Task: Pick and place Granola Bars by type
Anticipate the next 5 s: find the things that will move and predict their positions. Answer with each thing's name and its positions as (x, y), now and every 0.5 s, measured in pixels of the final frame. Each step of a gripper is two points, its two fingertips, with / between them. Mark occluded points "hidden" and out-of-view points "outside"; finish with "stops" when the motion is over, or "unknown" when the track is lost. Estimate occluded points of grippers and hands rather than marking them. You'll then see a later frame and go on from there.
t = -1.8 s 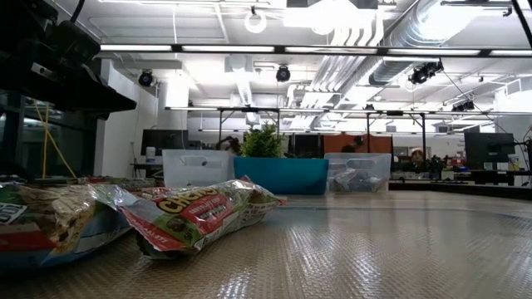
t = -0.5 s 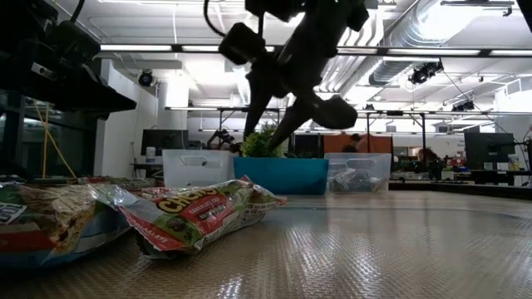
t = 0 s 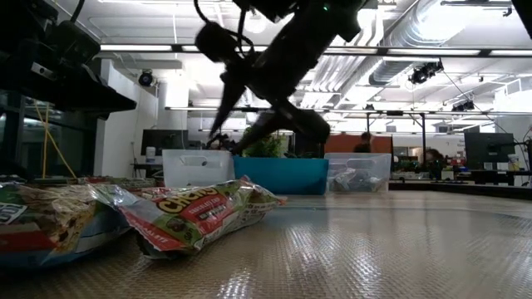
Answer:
robot's right gripper: (212, 138)/(230, 151) (196, 122)/(213, 139) (252, 106)/(273, 115) (216, 121)/(238, 134) (215, 150)/(239, 163) (211, 151)/(254, 171) (219, 193)/(265, 207) (230, 204)/(264, 213) (232, 205)/(260, 212) (227, 203)/(244, 208) (231, 205)/(240, 208)

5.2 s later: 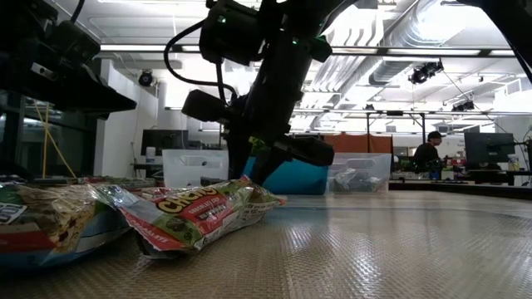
dark-wrapped granola bar: (226, 194) (221, 141) (244, 90) (264, 70) (281, 110) (294, 144) hidden hidden hidden hidden hidden
robot's right gripper: (232, 198)/(240, 201) (226, 153)/(232, 155) (232, 74)/(235, 77) (256, 65)/(258, 66) (264, 110)/(265, 110) (286, 146)/(286, 145) (265, 137)/(264, 136) (272, 147)/(268, 143) (254, 117)/(257, 121) (260, 50)/(263, 64) outside/(289, 15)

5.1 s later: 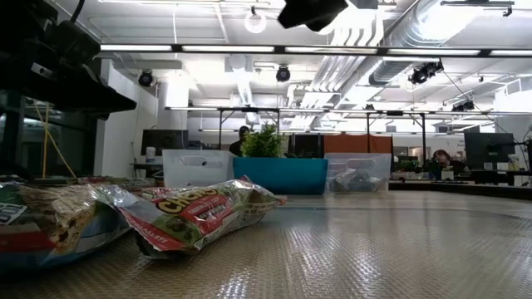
green and red Chewy granola bar: (199, 216) (199, 216) (199, 216) (199, 216) (199, 216) (199, 216) (199, 216) (203, 212) (206, 206) (169, 150) (147, 33)
robot's right gripper: outside/(286, 19) (260, 7)/(253, 29) (323, 3)/(299, 27) (312, 146)/(269, 132) (292, 194)/(245, 171) (280, 203)/(230, 178) (258, 212)/(212, 185) (259, 226)/(225, 209) (258, 229)/(237, 220) (209, 176)/(202, 172) (150, 59)/(151, 60)

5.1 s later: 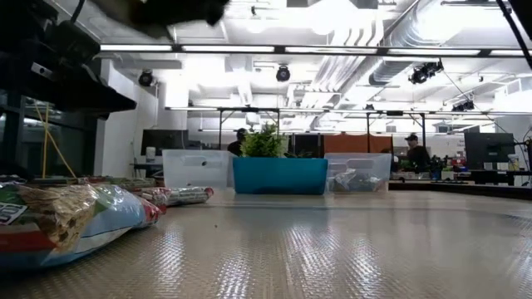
green and red Chewy granola bar: (143, 10) hidden (176, 10) (189, 84) (202, 122) (209, 143) (202, 169) (196, 181) stops
robot's right gripper: (139, 28)/(141, 31) outside (173, 7)/(176, 12) (180, 88)/(183, 92) (200, 122)/(203, 126) (216, 135)/(220, 138) (213, 134)/(218, 138) (205, 128)/(215, 136) (163, 96)/(174, 108) (195, 79)/(199, 93) (204, 52)/(211, 79)

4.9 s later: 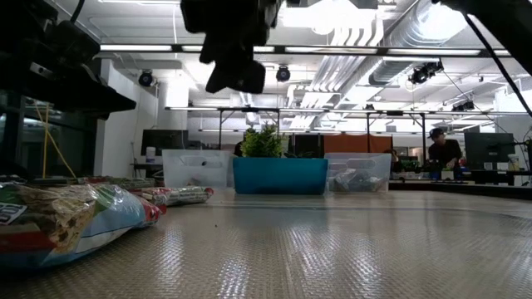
light blue and red granola bar: (62, 224) (62, 224) (62, 224) (62, 224) (62, 224) (62, 224) (62, 224) (62, 225) (59, 226) (48, 210) (18, 141)
robot's right gripper: (207, 62)/(211, 85) (178, 28)/(215, 61) outside/(193, 27) (61, 51)/(139, 105) (56, 165)/(157, 211) (56, 163)/(147, 207) (41, 191)/(141, 234) (64, 206)/(143, 237) (87, 221)/(125, 236) (81, 213)/(104, 222) outside/(0, 140)

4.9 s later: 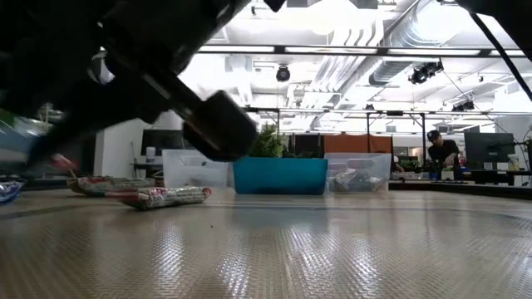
light blue and red granola bar: (18, 141) hidden hidden hidden (180, 25) (205, 99) (197, 144) (193, 170) (196, 174) stops
robot's right gripper: (2, 143)/(24, 157) outside outside outside (193, 20)/(195, 25) (209, 93)/(212, 96) (200, 124)/(204, 128) (193, 117)/(202, 126) (179, 48)/(187, 61) outside outside

